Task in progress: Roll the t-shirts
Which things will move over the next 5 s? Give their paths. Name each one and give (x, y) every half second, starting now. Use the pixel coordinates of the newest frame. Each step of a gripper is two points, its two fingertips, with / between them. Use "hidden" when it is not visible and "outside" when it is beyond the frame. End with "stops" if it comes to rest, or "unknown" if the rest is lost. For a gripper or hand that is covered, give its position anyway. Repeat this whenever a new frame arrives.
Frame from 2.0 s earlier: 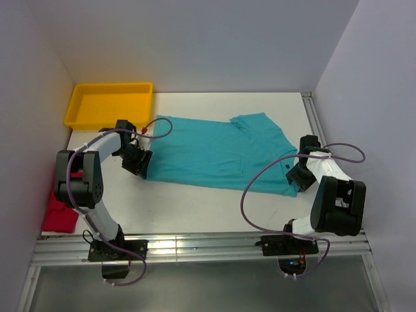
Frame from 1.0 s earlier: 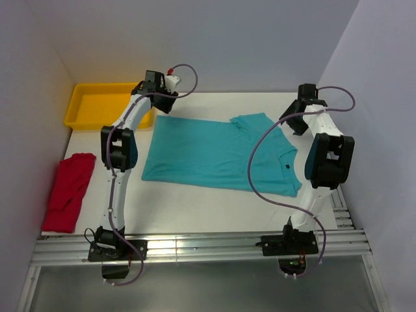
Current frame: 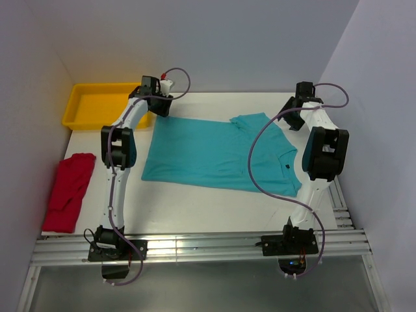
robot's left gripper: (159, 112)/(167, 115) (157, 112)/(164, 114) (156, 117)/(163, 119) (157, 120)/(158, 121) (159, 120)/(159, 120) (161, 112)/(161, 112) (164, 113)/(164, 113) (166, 114)/(166, 114) (166, 114)/(166, 114) (164, 109)/(164, 109) (159, 121)/(159, 121)
robot's right gripper: (280, 121)/(290, 128) (280, 122)/(290, 130) (281, 127)/(291, 134) (282, 124)/(292, 131) (277, 114)/(287, 120) (272, 104)/(282, 109) (257, 109)/(269, 112) (257, 114)/(267, 115) (264, 116)/(264, 116) (278, 104)/(278, 104) (279, 127)/(279, 127)

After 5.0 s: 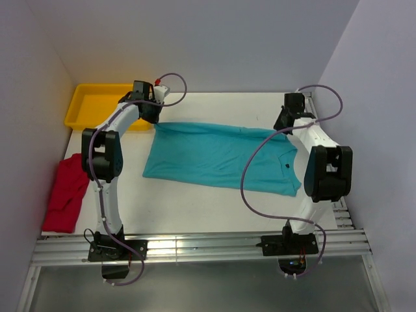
robot's left gripper: (159, 121)/(159, 121) (156, 133)/(156, 133) (154, 142)/(154, 142) (151, 148)/(155, 151) (145, 139)/(152, 143) (147, 130)/(154, 133) (150, 132)/(156, 135) stops
robot's right gripper: (279, 129)/(279, 129) (282, 145)/(282, 145) (282, 158)/(282, 158) (278, 167)/(283, 171) (277, 158)/(286, 164) (271, 156)/(279, 161) (272, 159)/(272, 159) (269, 165)/(269, 165) (263, 180)/(265, 181) (268, 170)/(273, 173) (268, 180)/(273, 183)

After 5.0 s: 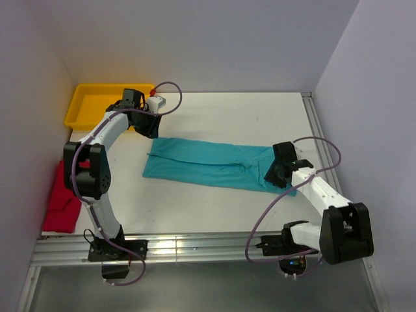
robot's left gripper: (152, 133)/(158, 136) (152, 133)/(158, 137) (152, 133)/(158, 137) (152, 134)/(158, 137) (153, 136)/(158, 139) (152, 137)/(158, 140) (152, 139)/(158, 143) (152, 139)/(159, 143) (152, 139)/(159, 142) (153, 143)/(159, 146) (152, 155)/(156, 157)
robot's right gripper: (267, 180)/(273, 183) (259, 158)/(264, 161) (253, 159)/(258, 162) (253, 162)/(253, 162) (248, 170)/(248, 170) (239, 177)/(241, 177) (247, 165)/(253, 168) (246, 171)/(248, 172) (245, 177)/(248, 177) (265, 185)/(268, 187) (273, 182)/(275, 184)

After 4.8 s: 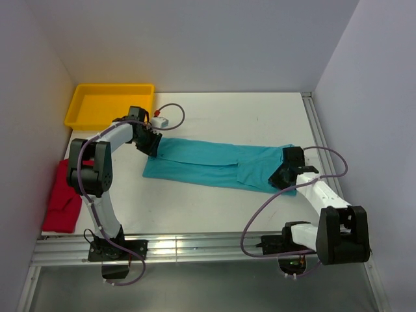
teal t-shirt: (221, 166) (221, 166) (221, 166) (221, 166) (221, 166) (222, 165) (223, 165) (232, 164) (241, 164) stops
robot's left gripper: (153, 154)/(156, 156) (148, 150)/(156, 155) (135, 136)/(151, 141) (145, 145)/(155, 147) (154, 141)/(155, 141) (153, 139)/(153, 139) (146, 135)/(159, 137) (141, 146)/(152, 149) (141, 158)/(152, 162) (154, 141)/(163, 145) (166, 146)/(173, 147)
robot's right gripper: (270, 182)/(272, 184) (277, 183)/(279, 186) (280, 168)/(287, 177) (275, 173)/(281, 181) (277, 177)/(283, 185) (282, 177)/(288, 185) (285, 175)/(290, 184) (296, 170)/(301, 179) (309, 172)/(314, 181) (279, 155)/(286, 161) (182, 165)/(188, 166)

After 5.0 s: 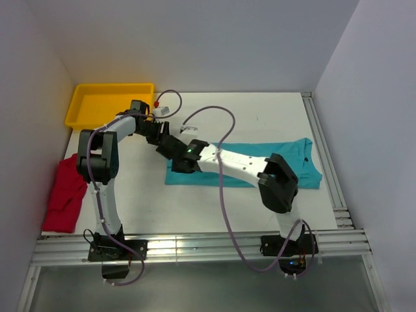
teal t-shirt: (242, 164) (242, 164) (242, 164) (242, 164) (242, 164) (242, 164) (242, 164) (234, 164) (229, 164) stops
robot's left gripper: (166, 146)/(173, 147) (170, 145)/(175, 145) (171, 145)/(175, 146) (171, 145)/(175, 145) (173, 145)/(175, 145) (174, 146)/(174, 146) (172, 145)/(172, 145) (161, 145)/(161, 145) (158, 146)/(158, 146) stops
robot's right gripper: (179, 167)/(185, 167) (170, 177)/(176, 177) (165, 179)/(170, 178) (165, 181)/(170, 181) (166, 182)/(170, 181) (168, 182)/(168, 182) (167, 182)/(167, 182) (156, 185)/(156, 185) (156, 186)/(156, 186) (151, 180)/(151, 180) (153, 183)/(153, 183)

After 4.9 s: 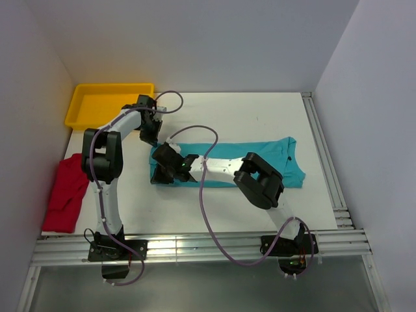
robot's left gripper: (157, 146)/(157, 146) (159, 145)/(159, 145) (163, 145)/(163, 145) (166, 146)/(166, 146) (167, 146)/(169, 147) (166, 140)/(176, 144) (155, 127)/(164, 129) (147, 144)/(157, 144) (150, 147)/(160, 147) (155, 148)/(163, 148) (161, 143)/(162, 143)
robot's right gripper: (152, 182)/(152, 182) (157, 185)/(157, 185) (161, 184)/(161, 184) (165, 186)/(165, 186) (169, 186)/(169, 186) stops

